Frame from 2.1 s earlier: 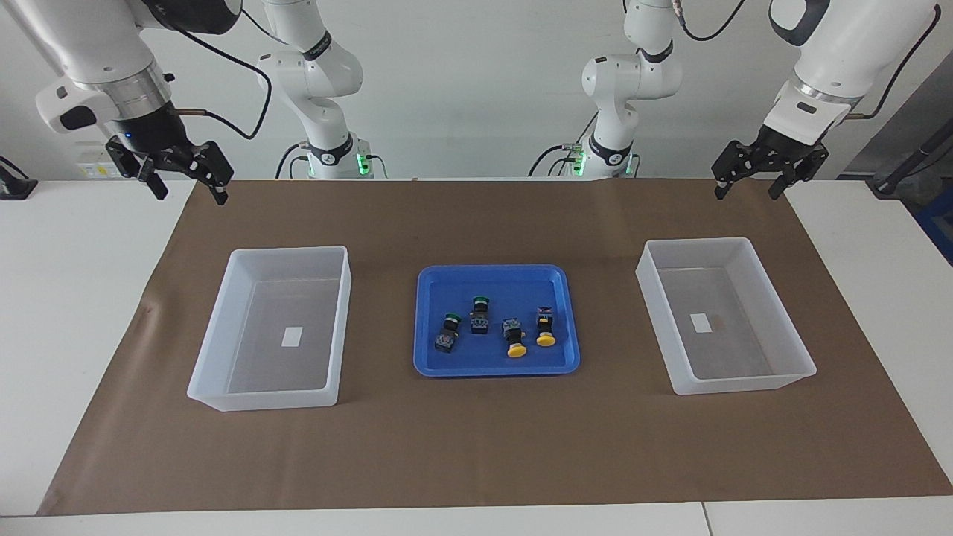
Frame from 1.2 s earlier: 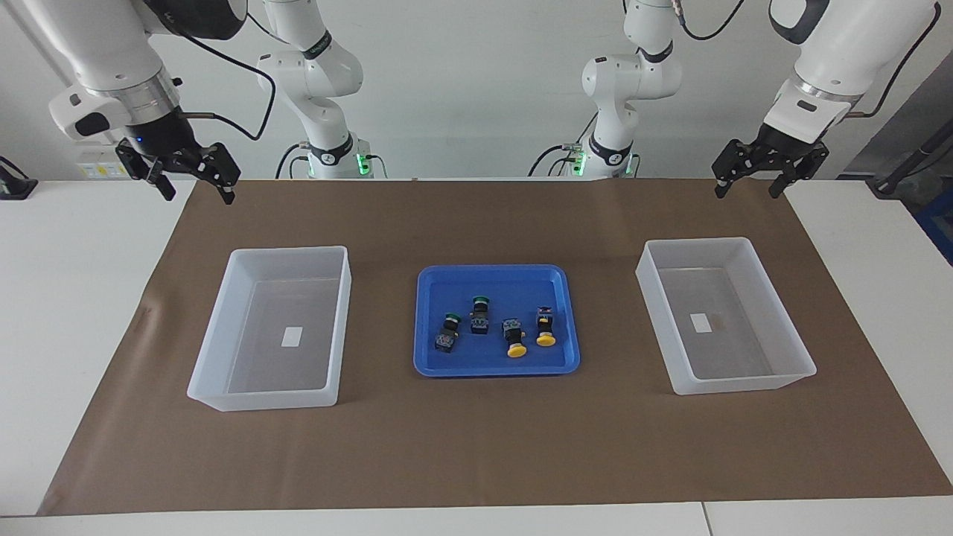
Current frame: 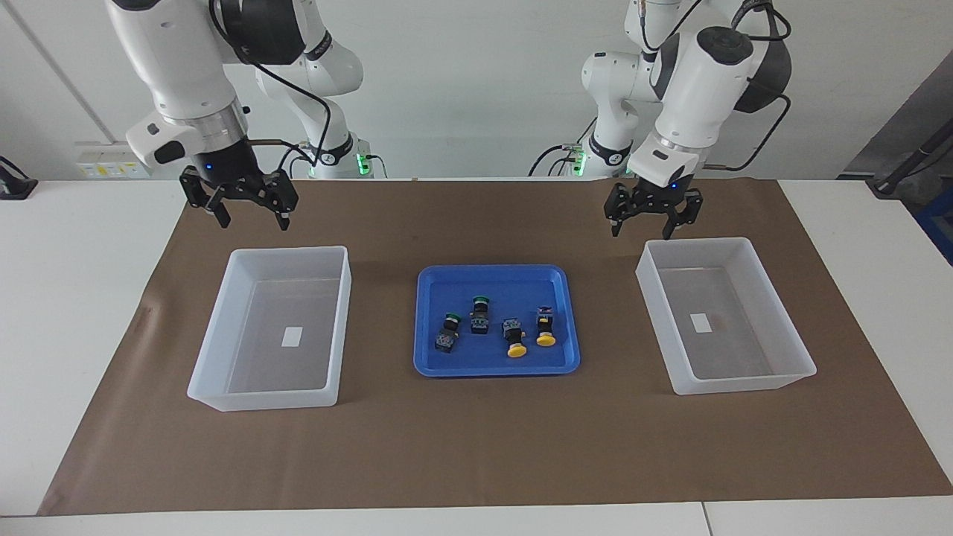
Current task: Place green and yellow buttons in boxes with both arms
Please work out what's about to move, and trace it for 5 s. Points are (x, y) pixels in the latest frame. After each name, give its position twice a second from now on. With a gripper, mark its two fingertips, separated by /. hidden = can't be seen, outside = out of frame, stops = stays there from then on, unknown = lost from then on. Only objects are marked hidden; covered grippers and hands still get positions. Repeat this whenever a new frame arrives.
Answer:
green button: (448, 333) (448, 333) (448, 333) (448, 333) (448, 333) (448, 333) (448, 333) (380, 319) (264, 330) (259, 343) (259, 361)
yellow button: (545, 328) (545, 328) (545, 328) (546, 327) (572, 316) (666, 316) (716, 325) (728, 352) (721, 364) stops
robot's left gripper: (577, 265)/(621, 266) (546, 290)/(587, 290) (530, 318)/(567, 315) (534, 319)/(547, 318) (559, 306)/(573, 305) (660, 305)/(676, 304) (713, 320)/(729, 320) (714, 344)/(729, 343) (712, 361)/(727, 360) (709, 363)/(753, 362) (703, 325)/(752, 326)
robot's right gripper: (272, 264)/(324, 268) (343, 328)/(390, 332) (393, 348)/(437, 353) (432, 337)/(474, 342) (433, 336)/(468, 340) (437, 332)/(463, 335) (439, 333)/(457, 336) (359, 314)/(381, 317) (252, 326)/(274, 327) (256, 346)/(275, 349) (253, 358)/(274, 361)

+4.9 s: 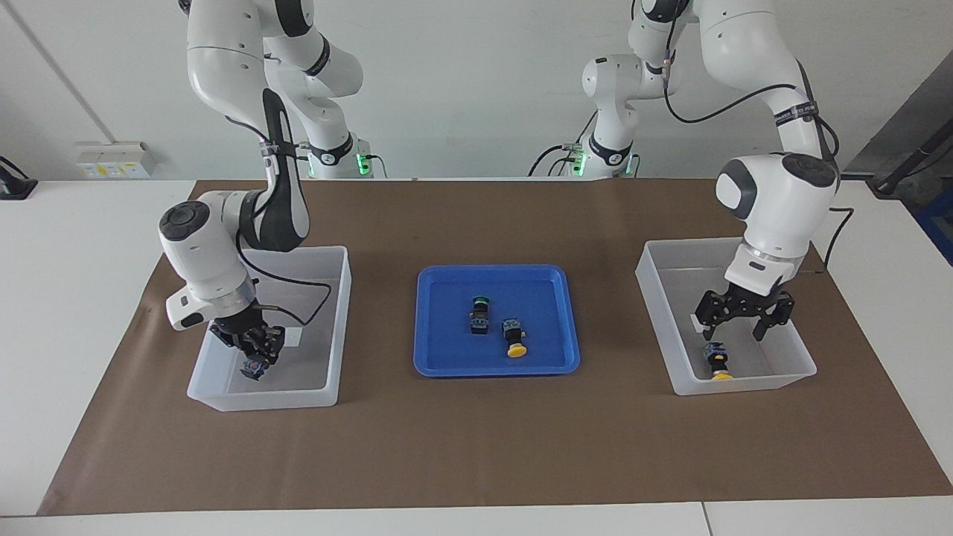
green button: (479, 314) (479, 314) (479, 314) (479, 314) (479, 314) (479, 314) (479, 314) (479, 314) (480, 314) (481, 316) (420, 313)
yellow button: (514, 338) (514, 338) (514, 338) (514, 338) (514, 338) (515, 338) (548, 333) (645, 315) (722, 318) (762, 325) (760, 348)
robot's left gripper: (712, 336)/(759, 337) (643, 316)/(690, 318) (559, 316)/(603, 317) (512, 333)/(551, 330) (498, 336)/(532, 331) (512, 338)/(529, 335) (579, 315)/(598, 312) (677, 311)/(696, 307) (745, 316)/(765, 313) (751, 344)/(770, 341) (741, 360)/(760, 357)
robot's right gripper: (253, 357)/(271, 360) (259, 349)/(303, 353) (349, 320)/(395, 318) (386, 322)/(429, 319) (395, 320)/(438, 317) (398, 321)/(440, 317) (429, 326)/(471, 320) (456, 327)/(496, 320) (472, 320)/(493, 317) (438, 317)/(457, 317) (303, 302)/(324, 304)

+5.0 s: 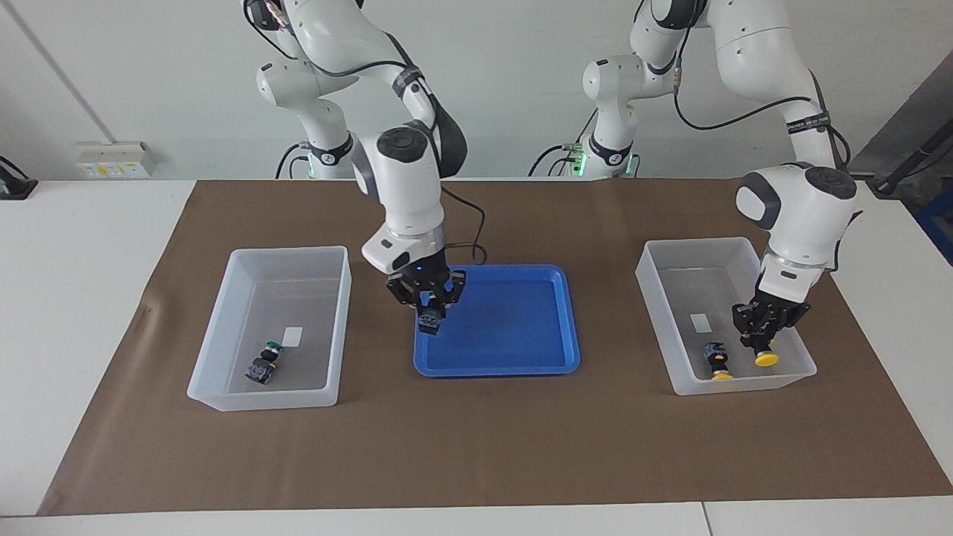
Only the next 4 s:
green button: (430, 314) (292, 303) stops
yellow button: (761, 347) (747, 361) (737, 363) stops
robot's left gripper: (742, 360)/(761, 357) (735, 361)/(760, 357) (734, 358)/(774, 353) (714, 317)/(759, 315) (687, 261)/(734, 262) (713, 218)/(764, 219) (717, 209)/(769, 209) (712, 196)/(762, 195) (713, 196)/(762, 195)
robot's right gripper: (309, 303)/(330, 304) (273, 300)/(292, 303) (277, 302)/(296, 306) (254, 297)/(295, 305) (227, 257)/(276, 264) (193, 206)/(248, 211) stops

